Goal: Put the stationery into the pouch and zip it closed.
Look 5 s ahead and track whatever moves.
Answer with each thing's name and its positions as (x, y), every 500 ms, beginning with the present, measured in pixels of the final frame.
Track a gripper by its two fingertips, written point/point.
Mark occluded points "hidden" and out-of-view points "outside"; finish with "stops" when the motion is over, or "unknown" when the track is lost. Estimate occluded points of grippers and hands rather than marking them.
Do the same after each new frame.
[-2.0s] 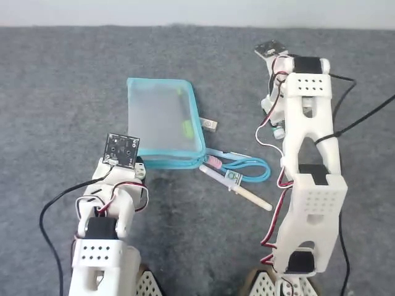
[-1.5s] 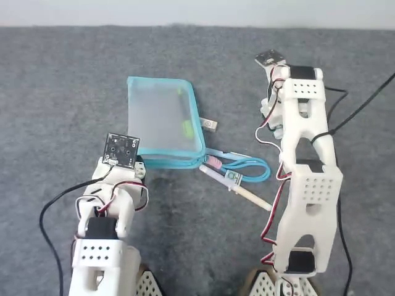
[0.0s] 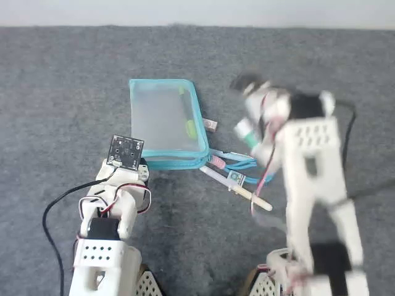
translucent zip pouch with blue trim: (168, 124) (169, 124) (173, 125) (175, 122) (172, 118) (174, 121) (176, 124) (160, 126) stops
green and white glue stick: (252, 139) (208, 203) (191, 172) hidden hidden hidden (189, 117) (173, 110) (169, 107) stops
green highlighter: (188, 115) (188, 115) (194, 115) hidden hidden hidden (198, 117) (183, 120) stops
left gripper: (137, 154)/(141, 155) (139, 154)/(143, 155) (143, 154)/(147, 155) (152, 154)/(156, 155) (152, 152)/(156, 154) (148, 153)/(152, 154) (145, 153)/(148, 155) (119, 151)/(123, 152) stops
right gripper: (253, 152)/(265, 145) (215, 215)/(222, 204) (192, 183)/(202, 175) (187, 147)/(198, 141) (183, 133)/(202, 126) (198, 138)/(218, 129) (214, 143)/(234, 132) (230, 182)/(248, 169) (239, 205)/(255, 192) (249, 206)/(262, 195) (250, 206)/(260, 197)

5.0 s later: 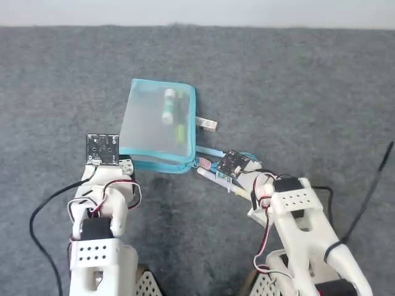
translucent zip pouch with blue trim: (159, 126) (164, 125) (164, 125) (165, 124) (167, 124) (167, 124) (167, 123) (168, 120) (169, 117) (165, 114) (156, 119)
green and white glue stick: (169, 107) (171, 105) (171, 105) (172, 105) (173, 104) (173, 104) (173, 103) (173, 100) (173, 96) (167, 94) (164, 98)
lilac and cream pen: (235, 189) (235, 189) (237, 185) (225, 192) (218, 194) (217, 188) (202, 182) (196, 156) (189, 130) (169, 111) (159, 108)
green highlighter: (180, 118) (184, 117) (184, 117) (185, 116) (186, 116) (186, 116) (186, 116) hidden hidden hidden (177, 109)
left gripper: (120, 151)/(124, 152) (126, 150)/(130, 152) (126, 150)/(130, 152) (128, 150)/(132, 152) (130, 150)/(134, 152) (130, 150)/(134, 152) (132, 150)/(135, 152) (138, 149)/(142, 151) (145, 149)/(149, 150) (146, 147)/(149, 148) (125, 146)/(129, 147)
right gripper: (250, 206)/(260, 197) (252, 204)/(257, 198) (252, 200)/(258, 194) (240, 206)/(245, 200) (235, 209)/(241, 202) (237, 206)/(243, 199) (222, 199)/(228, 192) (207, 171)/(214, 165) (193, 144)/(200, 138) (182, 130)/(191, 123) (206, 132)/(220, 123)

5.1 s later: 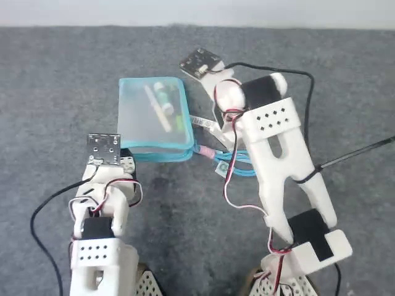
right gripper: (213, 134)/(228, 124) (227, 157)/(241, 148) (237, 159)/(252, 154) (245, 161)/(259, 156) (249, 162)/(262, 157) (236, 162)/(250, 156) (229, 172)/(242, 164) (233, 187)/(245, 179) (228, 172)/(239, 164) (226, 159)/(236, 152) (231, 158)/(241, 151)

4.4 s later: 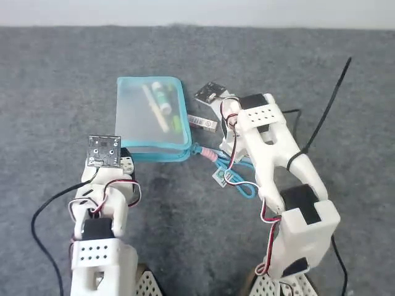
light blue pen: (222, 155) (222, 155) (221, 156) (221, 157) (222, 158) (222, 158) (260, 153) (285, 150) (273, 160) (273, 160) (272, 165)
eraser with barcode sleeve: (201, 123) (201, 123) (201, 123) (201, 123) (202, 123) (202, 123) (211, 113) stops
right gripper: (225, 159)/(235, 152) (230, 158)/(240, 151) (236, 157)/(246, 151) (241, 157)/(252, 151) (231, 159)/(239, 154) (220, 162)/(226, 156) (258, 155)/(265, 152) (281, 156)/(290, 154) (273, 174)/(288, 170) (270, 174)/(283, 169) (272, 175)/(278, 172)

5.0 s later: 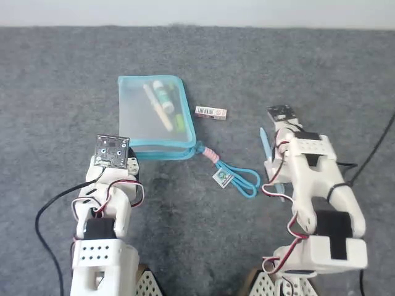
translucent zip pouch with blue trim: (156, 118) (156, 118) (156, 118) (160, 118) (164, 117) (167, 117) (168, 118) (168, 119) (161, 121) (157, 120) (155, 121)
green and white glue stick: (163, 97) (163, 97) (163, 97) hidden hidden hidden hidden hidden (172, 99) (165, 97) (163, 97)
lilac and cream pen: (158, 107) (158, 107) (158, 107) (161, 108) (164, 108) (166, 108) (167, 108) (168, 108) (167, 110) (161, 108) (159, 109)
light blue pen: (272, 165) (237, 175) (201, 186) (195, 168) (188, 151) (184, 140) (186, 140) (187, 139) (171, 142) (170, 141) (169, 140)
eraser with barcode sleeve: (211, 113) (211, 113) (211, 113) hidden hidden hidden hidden hidden (221, 115) stops
green highlighter: (177, 109) (177, 109) (177, 109) hidden hidden hidden hidden hidden (184, 113) (179, 112) (178, 112)
left gripper: (125, 144)/(129, 145) (125, 144)/(129, 145) (125, 144)/(129, 145) (136, 146)/(140, 147) (147, 148)/(150, 149) (154, 150)/(157, 151) (155, 152)/(158, 153) (156, 154)/(160, 155) (128, 148)/(131, 149) (129, 147)/(133, 149) (119, 147)/(123, 149)
right gripper: (272, 175)/(278, 172) (244, 187)/(250, 183) (217, 200)/(222, 194) (204, 179)/(209, 173) (191, 158)/(197, 153) (189, 144)/(197, 138) (203, 139)/(215, 133) (218, 134)/(233, 128) (240, 137)/(256, 131) (243, 138)/(258, 133) (246, 142)/(261, 137)

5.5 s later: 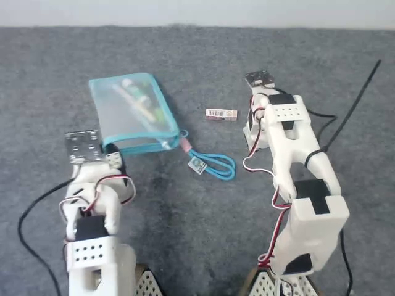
translucent zip pouch with blue trim: (135, 114) (142, 114) (145, 113) stops
green and white glue stick: (136, 92) (143, 92) (145, 91) stops
lilac and cream pen: (134, 103) (141, 103) (144, 103) stops
light blue pen: (149, 125) (159, 127) (163, 126) (164, 122) (163, 119) stops
eraser with barcode sleeve: (221, 115) (221, 115) (221, 115) (221, 115) (221, 115) (221, 115) (221, 115) (221, 115) (221, 115) (227, 130) (234, 146)
green highlighter: (154, 104) (161, 104) (164, 103) (165, 103) stops
left gripper: (105, 142)/(109, 142) (117, 142)/(121, 143) (124, 142)/(128, 143) (129, 141)/(132, 142) (130, 141)/(134, 142) stops
right gripper: (251, 146)/(266, 141) (249, 146)/(264, 141) (208, 151)/(218, 145) (186, 147)/(193, 141) (180, 146)/(187, 140) (178, 151)/(186, 145) (223, 141)/(236, 130) (214, 126)/(230, 117) (215, 113)/(232, 109) (223, 124)/(239, 119) (231, 135)/(245, 129)

